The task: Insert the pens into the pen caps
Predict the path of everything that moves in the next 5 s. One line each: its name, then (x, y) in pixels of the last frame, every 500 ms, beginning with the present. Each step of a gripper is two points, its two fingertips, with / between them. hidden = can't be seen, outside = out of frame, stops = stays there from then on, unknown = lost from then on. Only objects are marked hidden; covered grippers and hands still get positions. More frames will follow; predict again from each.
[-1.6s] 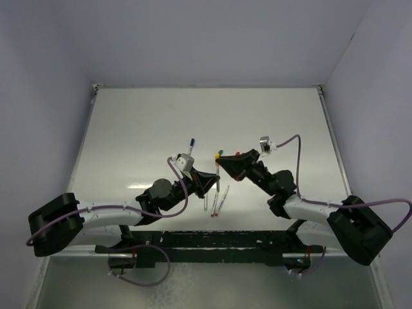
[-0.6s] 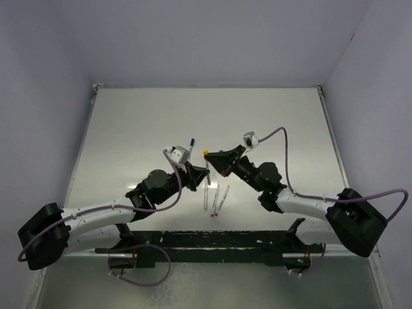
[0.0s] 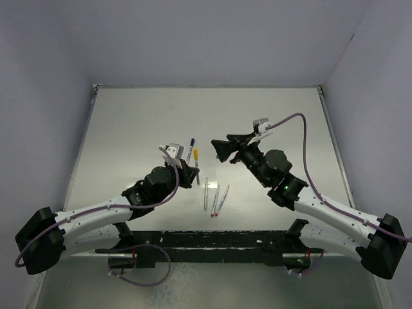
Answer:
white pen with yellow end: (197, 169) (186, 157) (178, 149) (181, 150) stops
yellow pen cap: (196, 154) (185, 143) (179, 135) (182, 137) (185, 139) stops
robot's left gripper: (198, 168)/(198, 168) (181, 151)/(181, 151) (178, 151)/(178, 151) (182, 152)/(183, 152) (182, 150)/(185, 151) (178, 140)/(183, 140) (187, 166)/(194, 167) (196, 186)/(204, 189) (202, 187)/(209, 190) (202, 191)/(209, 194) (197, 192)/(202, 194)
robot's right gripper: (213, 140)/(227, 135) (224, 148)/(240, 147) (224, 152)/(239, 152) (224, 156)/(246, 157) (227, 156)/(248, 157) (228, 155)/(249, 156) (237, 153)/(252, 155) (235, 154)/(250, 156) (235, 155)/(248, 157) stops

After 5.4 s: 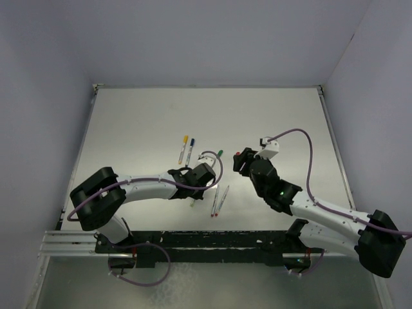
white pen with green end: (198, 192) (195, 190) (189, 192) (189, 192) (189, 192) (189, 192) (192, 191) (201, 186) (215, 179) (218, 176) (219, 173)
green pen cap: (220, 154) (220, 154) (220, 154) (220, 154) (220, 154) hidden hidden hidden (225, 148) stops
robot's left gripper: (199, 193)/(199, 193) (196, 192)/(196, 192) (190, 192)/(190, 192) (190, 193)/(190, 193) (190, 192)/(190, 192) (190, 193)/(190, 193) (192, 192)/(192, 192) (204, 186)/(204, 186) (216, 180)/(216, 180) (218, 178)/(218, 178) (219, 175)/(219, 175)
robot's right gripper: (235, 155)/(246, 157) (224, 149)/(235, 150) (219, 148)/(227, 149) (217, 153)/(227, 154) (219, 152)/(224, 152) (220, 154)/(222, 154) (221, 156)/(221, 156) (223, 145)/(223, 145) (226, 147)/(227, 147) (225, 143)/(225, 143) (225, 143)/(225, 143)

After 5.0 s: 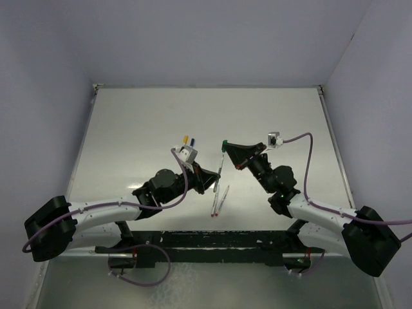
white pen with green end: (219, 173) (219, 172) (218, 171) (215, 170) (212, 169) (206, 168) (202, 163) (201, 155) stops
green pen cap: (224, 145) (223, 147) (221, 150) (218, 153) (214, 154) (208, 153) (203, 148) (200, 141) (202, 140) hidden hidden
robot's left gripper: (219, 175)/(219, 175) (219, 174)/(219, 174) (219, 172)/(219, 172) (217, 169)/(217, 169) (212, 169)/(212, 169) (206, 166)/(206, 166) (204, 166)/(204, 166) (201, 156)/(201, 156) (203, 151)/(203, 151) (200, 153)/(200, 153) (197, 154)/(200, 155)
robot's right gripper: (225, 143)/(225, 143) (225, 145)/(225, 145) (221, 148)/(221, 147) (218, 152)/(218, 152) (213, 155)/(213, 155) (207, 153)/(207, 153) (204, 154)/(204, 153) (206, 136)/(224, 133) (227, 145)/(245, 145) (231, 153)/(248, 153) (232, 155)/(248, 156)

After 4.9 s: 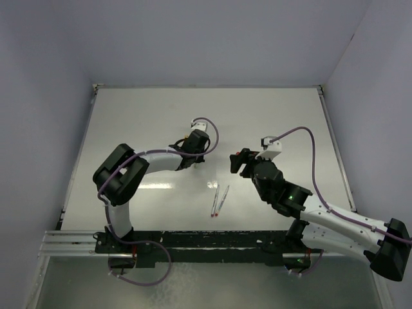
white pen with magenta end: (215, 200) (215, 200) (215, 200) (215, 200) (215, 200) (214, 200) (211, 199) (211, 198) (213, 197) (214, 195) (205, 191)
robot's left gripper: (198, 155)/(199, 155) (197, 153)/(203, 154) (200, 140)/(208, 142) (203, 181)/(212, 185) (206, 197)/(215, 202) (209, 198)/(217, 203) (204, 201)/(210, 205) (206, 201)/(210, 204) (207, 203)/(209, 205) (217, 200)/(217, 200) (202, 200)/(202, 200)
robot's right gripper: (232, 155)/(248, 156) (232, 155)/(248, 156) (233, 154)/(250, 157) (250, 154)/(265, 160) (249, 157)/(264, 163) (247, 158)/(262, 164) (246, 159)/(261, 164) (245, 158)/(260, 163) (246, 157)/(260, 163) (248, 158)/(263, 164) (249, 154)/(263, 159)

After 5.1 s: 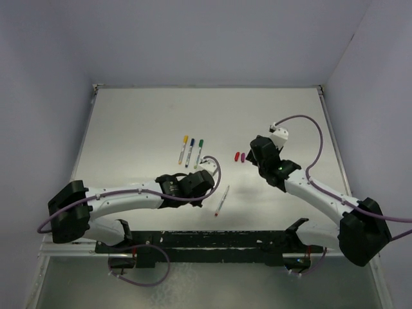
white pen with magenta end: (203, 191) (199, 188) (200, 185) (201, 185) (201, 185) (203, 184) (211, 181) (217, 176) (221, 173) stops
magenta pen cap: (243, 158) (243, 158) hidden hidden hidden hidden (243, 143) (236, 143) (232, 141) (229, 142) (228, 144)
robot's left gripper: (200, 196)/(200, 196) (196, 194)/(196, 194) (199, 191)/(199, 191) (200, 191)/(200, 191) (200, 191)/(200, 191) (202, 190)/(202, 190) (210, 187)/(210, 187) (217, 183)/(217, 183) (223, 178)/(223, 178) stops
robot's right gripper: (252, 151)/(263, 155) (244, 155)/(252, 156) (242, 155)/(248, 156) (242, 156)/(248, 157) (243, 154)/(244, 154) (245, 156)/(245, 156) (244, 140)/(245, 140) (235, 140)/(235, 140) (231, 139)/(231, 139) stops

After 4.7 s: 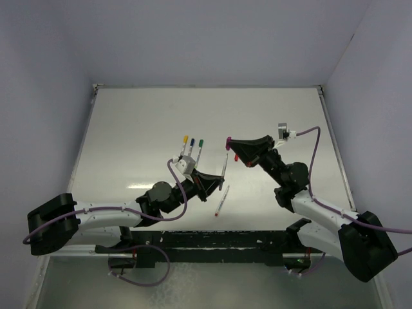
white pen with magenta end: (223, 172) (223, 171) (223, 171) (223, 171) (223, 171) (222, 170) (220, 169) (219, 166) (217, 164) (214, 163) (211, 163)
magenta pen cap: (229, 144) (228, 145) (227, 146) (227, 146) (227, 146) (225, 148) (222, 151) (219, 150) (217, 149) (215, 148) (212, 148)
robot's left gripper: (223, 178)/(223, 178) (223, 177)/(223, 177) (223, 177)/(223, 177) (223, 177)/(223, 177) (223, 178)/(223, 178) (221, 177)/(221, 177) (220, 175)/(220, 175) (220, 172)/(220, 172) (218, 168)/(218, 168) (215, 167)/(215, 167) (212, 166)/(212, 166)
robot's right gripper: (229, 141)/(229, 141) (229, 142)/(229, 141) (228, 143)/(228, 143) (228, 144)/(228, 144) (228, 144)/(228, 143) (226, 145)/(226, 145) (222, 149)/(222, 149) (219, 151)/(219, 151) (217, 149)/(217, 149) (213, 149)/(214, 149) (211, 150)/(211, 150)

